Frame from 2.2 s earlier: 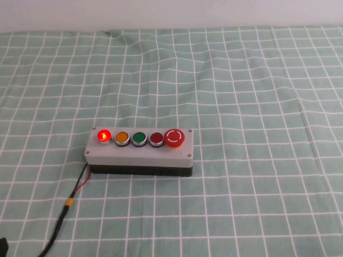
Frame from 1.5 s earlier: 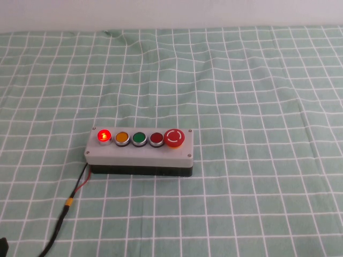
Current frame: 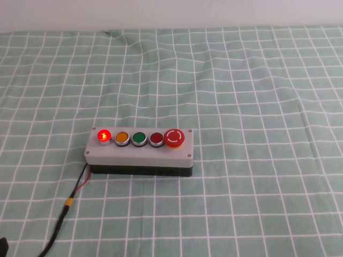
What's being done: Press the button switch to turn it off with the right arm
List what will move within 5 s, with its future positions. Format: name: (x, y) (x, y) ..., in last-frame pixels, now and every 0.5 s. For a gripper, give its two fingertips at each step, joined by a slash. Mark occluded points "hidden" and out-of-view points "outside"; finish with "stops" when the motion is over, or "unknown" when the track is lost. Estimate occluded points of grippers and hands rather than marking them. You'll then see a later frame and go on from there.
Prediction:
black robot gripper: outside outside outside outside outside (188, 117)/(190, 122) (157, 117)/(159, 121) (119, 117)/(120, 121) (105, 122)/(106, 126) (111, 117)/(113, 121) (181, 70)/(182, 75)

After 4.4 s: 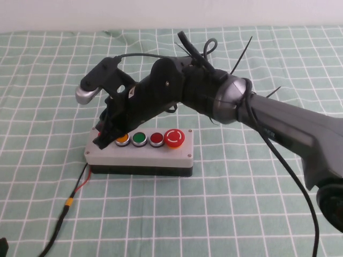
black robot gripper: (98, 127)/(99, 131) (167, 80)/(169, 84) (236, 33)/(238, 38) outside outside outside outside outside outside outside outside

